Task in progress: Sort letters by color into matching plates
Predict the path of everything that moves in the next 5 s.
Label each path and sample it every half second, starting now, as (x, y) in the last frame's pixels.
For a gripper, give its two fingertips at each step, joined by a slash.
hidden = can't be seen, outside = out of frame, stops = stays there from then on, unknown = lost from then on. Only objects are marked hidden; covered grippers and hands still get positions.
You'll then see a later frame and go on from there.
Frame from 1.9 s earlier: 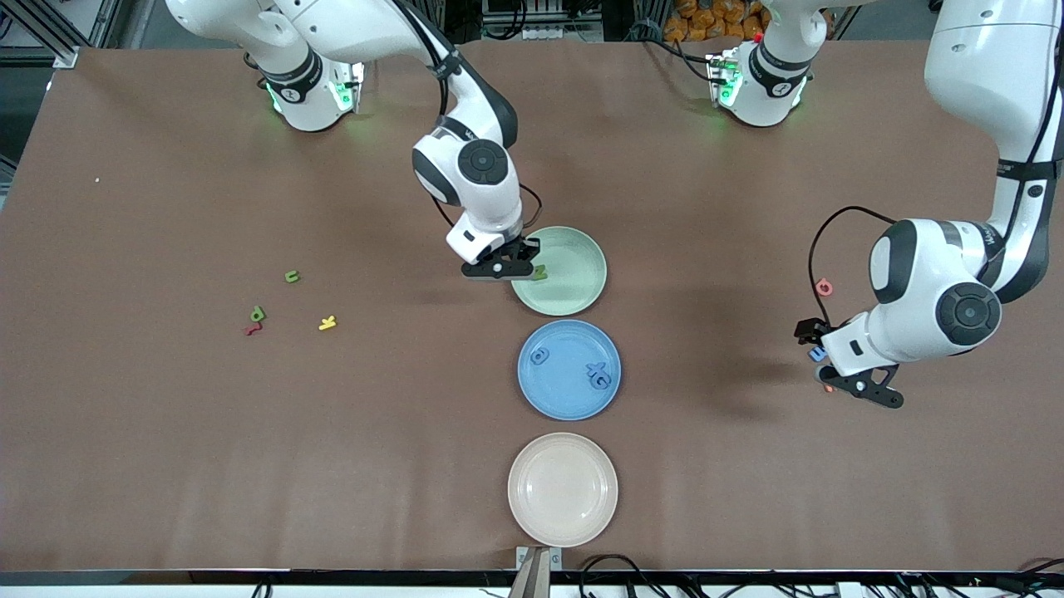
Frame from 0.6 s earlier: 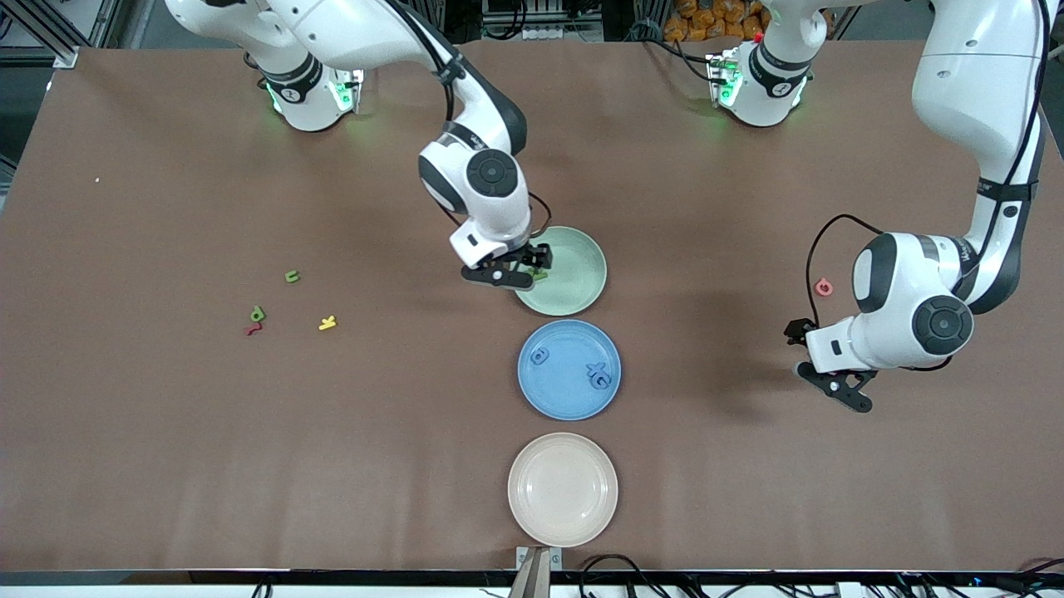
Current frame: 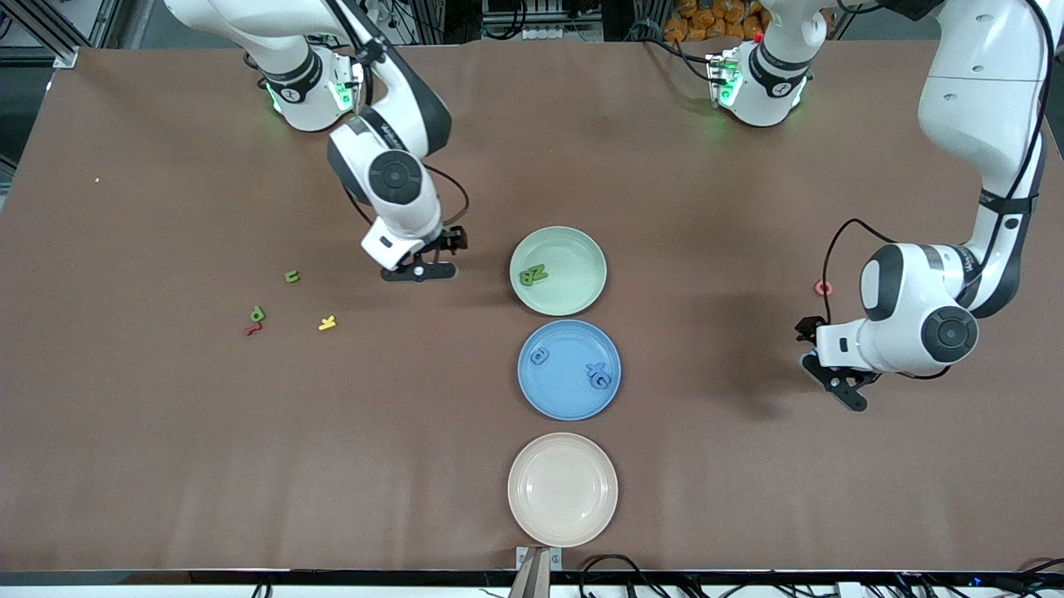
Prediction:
blue letter E: hidden hidden hidden hidden hidden hidden (766, 375) (737, 374) (680, 367) (629, 366) (593, 364)
robot's left gripper: (801, 339)/(837, 369) (792, 340)/(827, 369) (804, 338)/(839, 366) (807, 342)/(838, 366) (817, 350)/(829, 357) (822, 356)/(834, 363) (783, 366)/(796, 371) (729, 367)/(743, 370) (674, 358)/(688, 359) (622, 357)/(636, 356) (574, 357)/(587, 355)
robot's right gripper: (406, 253)/(451, 250) (350, 253)/(394, 243) (292, 271)/(334, 255) (261, 279)/(298, 263) (273, 280)/(300, 268) (279, 281)/(303, 270) (282, 282)/(304, 272) (285, 282)/(303, 274) (290, 281)/(300, 276) (293, 284)/(304, 279) (348, 278)/(360, 275)

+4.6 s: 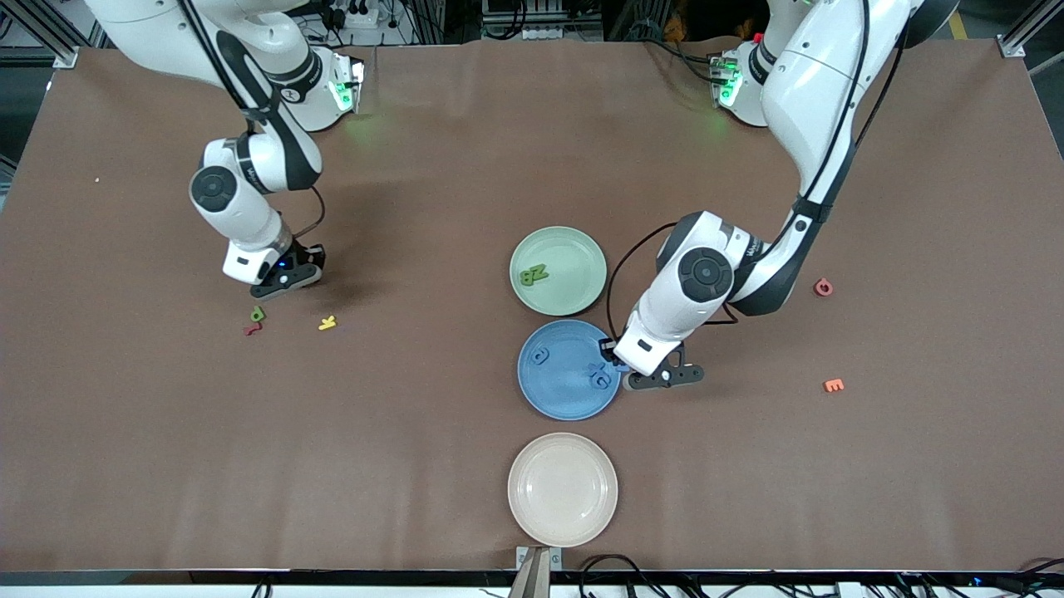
blue letter E: (617, 367) (584, 363) (562, 366) stops
robot's left gripper: (615, 360)/(628, 359) (560, 353)/(573, 351) (550, 355)/(579, 351) (572, 365)/(618, 361) (663, 362)/(714, 359) (766, 324)/(820, 321) (778, 280)/(834, 278) (813, 283)/(875, 283) (844, 252)/(910, 255) (865, 248)/(935, 252) (878, 245)/(951, 250)
robot's right gripper: (303, 283)/(314, 279) (363, 275)/(374, 272) (404, 269)/(416, 267) (438, 269)/(450, 268) (476, 267)/(488, 267) (515, 264)/(527, 266) (533, 267)/(544, 268) (526, 268)/(553, 273) (491, 264)/(525, 270) (420, 266)/(455, 268) (347, 270)/(380, 265)

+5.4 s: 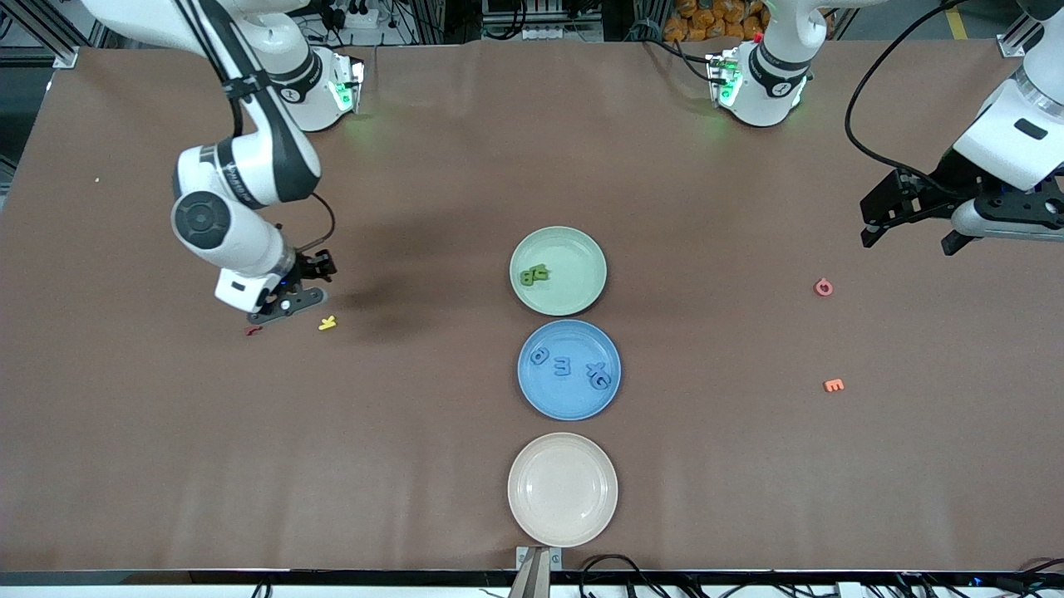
robot's left gripper: (868, 243)/(941, 249) (872, 244)/(945, 250) (900, 249)/(973, 251) (901, 250)/(974, 251) (906, 250)/(979, 251) (912, 251)/(985, 251) (903, 250)/(976, 250) (889, 237)/(961, 239) (878, 232)/(949, 234) (881, 232)/(952, 234) (887, 233)/(958, 235)
robot's right gripper: (296, 289)/(328, 277) (252, 307)/(281, 291) (235, 319)/(262, 301) (228, 322)/(254, 304) (234, 320)/(259, 303) (240, 319)/(264, 303) (243, 319)/(266, 304) (246, 319)/(266, 305) (252, 316)/(262, 309) (248, 315)/(259, 308) (281, 305)/(293, 299)

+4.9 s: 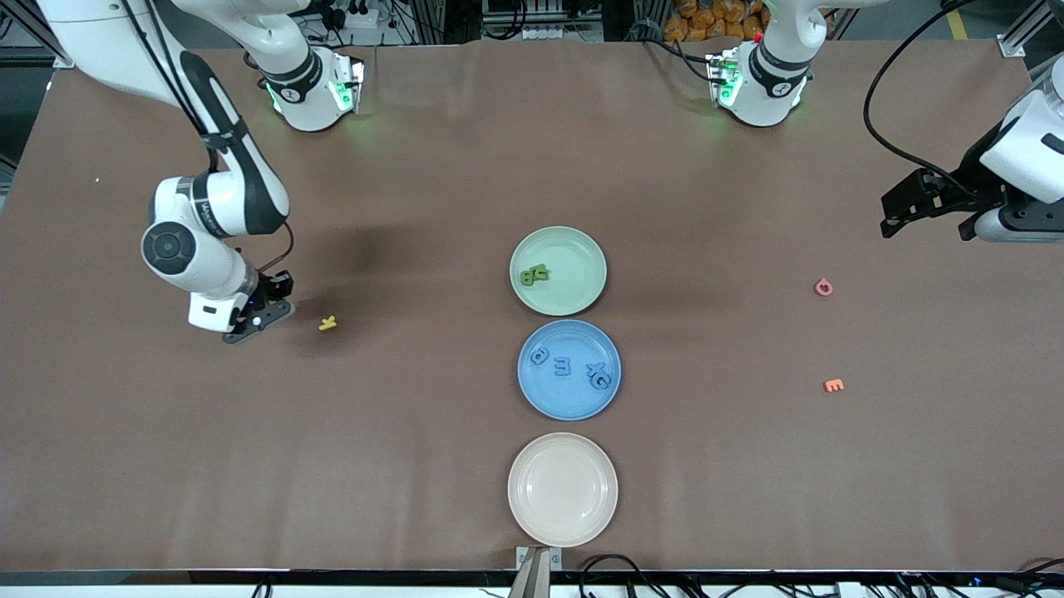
robot's left gripper: (886, 233)/(957, 235) (887, 233)/(958, 235) (886, 233)/(958, 235) (887, 233)/(958, 235) (889, 237)/(959, 238) (913, 240)/(982, 238) stops
robot's right gripper: (272, 307)/(283, 301) (331, 298)/(343, 294) (386, 288)/(398, 285) (429, 278)/(441, 277) (481, 266)/(494, 266) (520, 265)/(532, 266) (538, 270)/(551, 273) (524, 281)/(553, 286) (490, 276)/(534, 283) (444, 274)/(494, 283) (350, 273)/(406, 277)

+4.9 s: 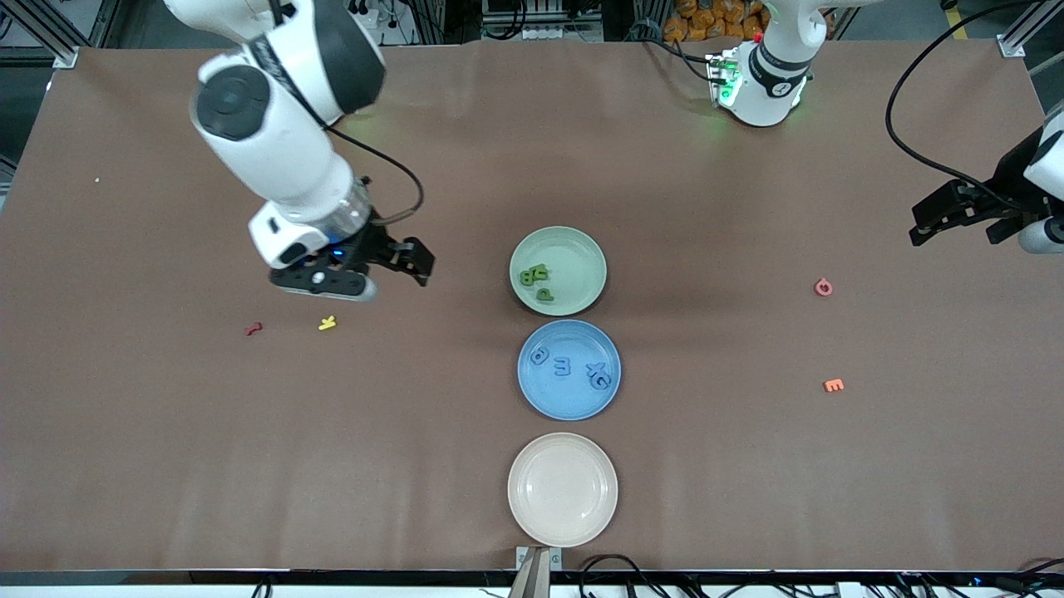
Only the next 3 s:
robot's left gripper: (915, 241)/(985, 238) (905, 242)/(976, 241) (902, 242)/(973, 241) (890, 242)/(961, 240) (897, 244)/(968, 242) stops
robot's right gripper: (367, 274)/(421, 280) (279, 250)/(337, 252) (188, 233)/(247, 238) (102, 231)/(166, 230) (53, 226)/(124, 223) (46, 225)/(117, 220) (69, 221)/(136, 216)

